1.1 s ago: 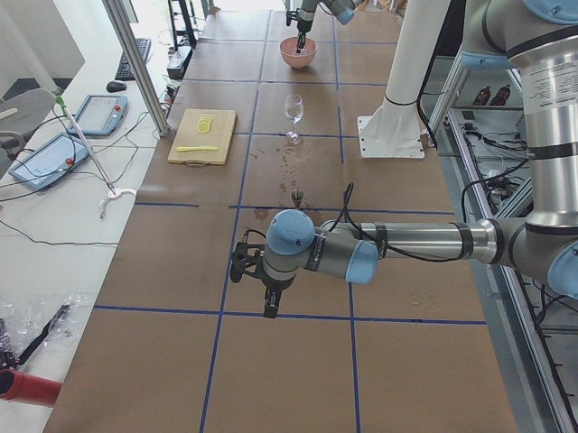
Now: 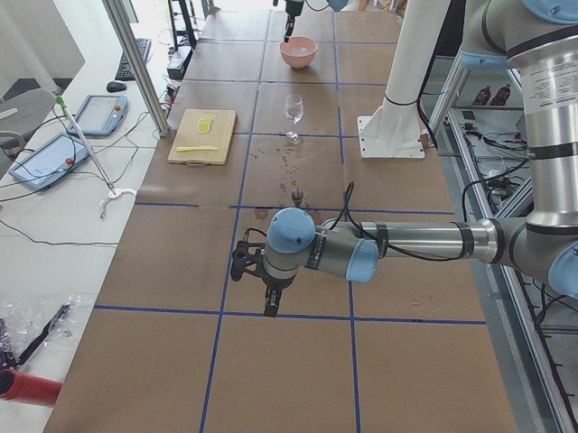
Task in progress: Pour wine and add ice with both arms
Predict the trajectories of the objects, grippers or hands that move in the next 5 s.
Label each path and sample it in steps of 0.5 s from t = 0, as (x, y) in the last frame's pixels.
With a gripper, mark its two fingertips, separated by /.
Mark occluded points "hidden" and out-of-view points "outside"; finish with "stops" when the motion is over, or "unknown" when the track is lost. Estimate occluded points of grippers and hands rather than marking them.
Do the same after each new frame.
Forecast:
small clear ice cube: (285, 42) (287, 59) (288, 76) (290, 93) (292, 98) (294, 102) (294, 111) (294, 116) stops
robot's right gripper: (287, 44)/(287, 41) (287, 60)/(287, 57) (287, 78)/(288, 75) (291, 94)/(292, 91) (296, 101)/(296, 98) (296, 102)/(297, 98) (296, 103)/(298, 93) (291, 95)/(293, 82) (274, 67)/(273, 55) (270, 43)/(266, 33) (283, 19)/(281, 10)

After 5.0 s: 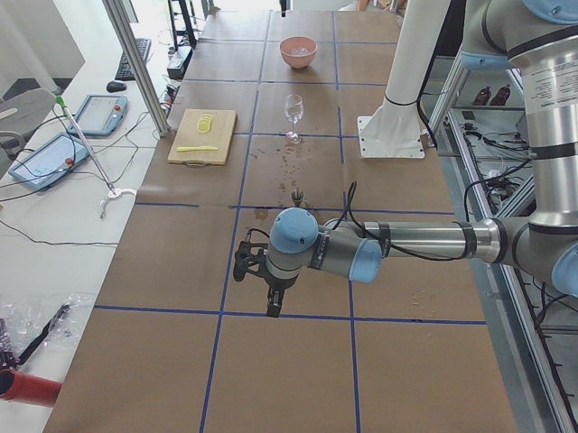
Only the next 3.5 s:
robot's right gripper: (284, 18)/(282, 8) (293, 9)/(294, 0) (297, 7)/outside (300, 9)/(299, 2) stops

